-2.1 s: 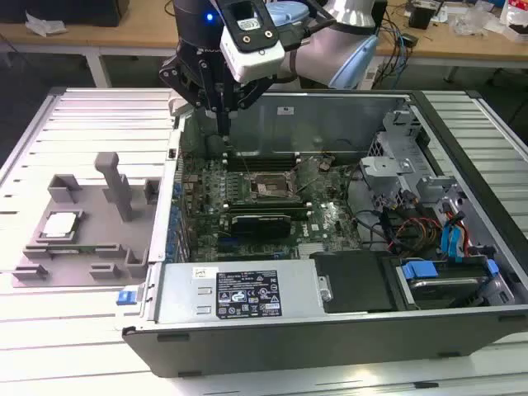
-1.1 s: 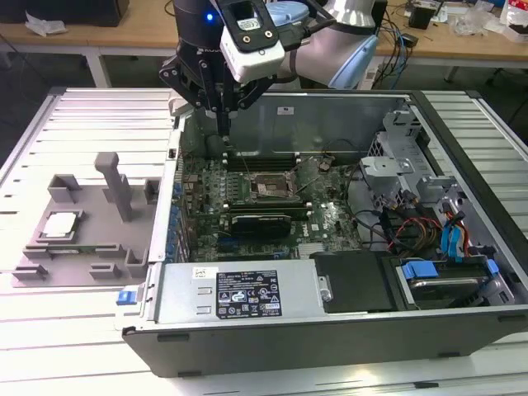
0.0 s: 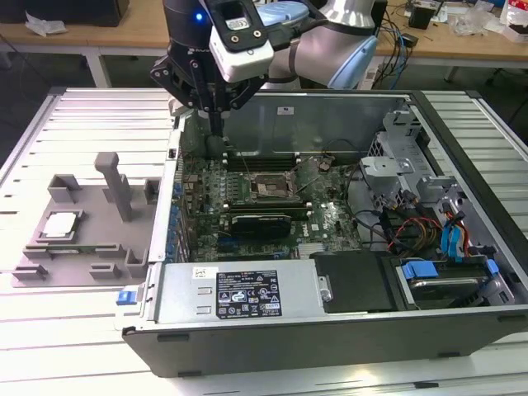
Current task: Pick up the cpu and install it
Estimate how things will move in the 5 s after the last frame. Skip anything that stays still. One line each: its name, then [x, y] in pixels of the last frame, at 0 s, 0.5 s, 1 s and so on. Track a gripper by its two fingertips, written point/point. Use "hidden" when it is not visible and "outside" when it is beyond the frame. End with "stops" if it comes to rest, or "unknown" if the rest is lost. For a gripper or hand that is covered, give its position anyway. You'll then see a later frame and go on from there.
gripper: [219, 137]/[218, 137] [215, 137]/[215, 137] [212, 137]/[212, 137] [208, 136]/[208, 136] [206, 136]/[205, 136] [202, 136]/[202, 136] [200, 135]/[199, 135] [196, 135]/[196, 135] [190, 134]/[190, 134] [182, 133]/[181, 133] [174, 132]/[174, 132]

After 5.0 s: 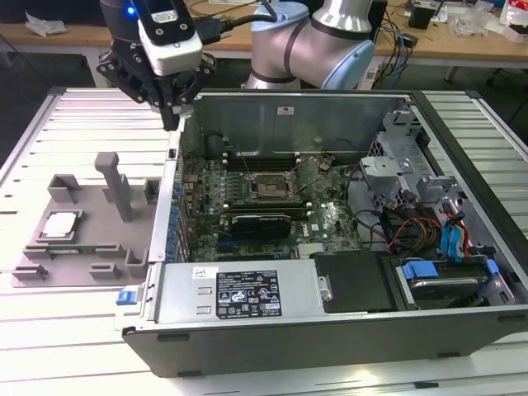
gripper: [174, 132]/[174, 132] [167, 130]/[166, 130] [163, 127]/[163, 127] [162, 124]/[161, 124] [161, 121]/[161, 121] [161, 115]/[160, 115] [160, 112]/[160, 112] [159, 110]/[159, 110] [150, 110]/[149, 110] [138, 115]/[138, 115] [125, 123]/[124, 123]

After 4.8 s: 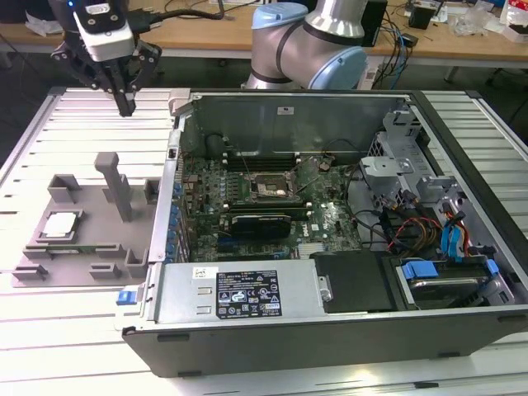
gripper: [130, 119]/[130, 119] [116, 129]/[116, 129] [107, 136]/[107, 136] [97, 143]/[97, 143] [87, 150]/[87, 150] [80, 158]/[79, 158] [75, 164]/[74, 164] [70, 168]/[69, 168] stops

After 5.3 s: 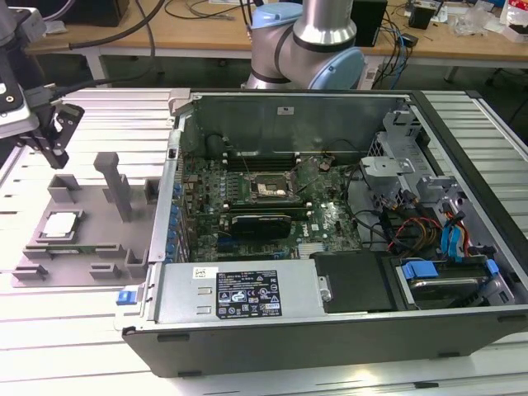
gripper: [66, 169]/[66, 169] [62, 171]/[62, 171] [57, 173]/[57, 173] [55, 175]/[54, 175] [52, 177]/[51, 177] [49, 178]/[49, 178] [46, 180]/[45, 180] [41, 181]/[40, 181] [37, 183]/[37, 183] [38, 188]/[38, 188] [41, 194]/[40, 194]

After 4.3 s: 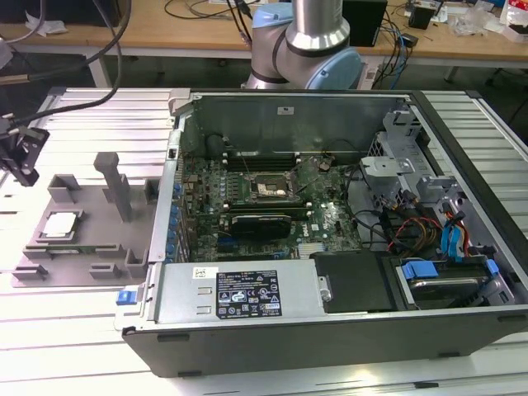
gripper: [37, 185]/[37, 185] [40, 192]/[40, 192] [41, 195]/[41, 195] [43, 197]/[43, 197] [47, 203]/[46, 203] [49, 210]/[48, 210] [55, 216]/[55, 216] [58, 221]/[57, 221] [61, 223]/[60, 223] stops

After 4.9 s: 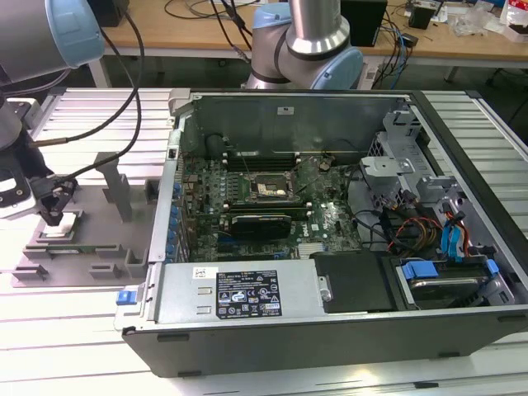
gripper: [62, 224]/[62, 224] [71, 223]/[52, 224] [76, 223]/[45, 223] [77, 224]/[46, 224] [79, 226]/[48, 226] stops

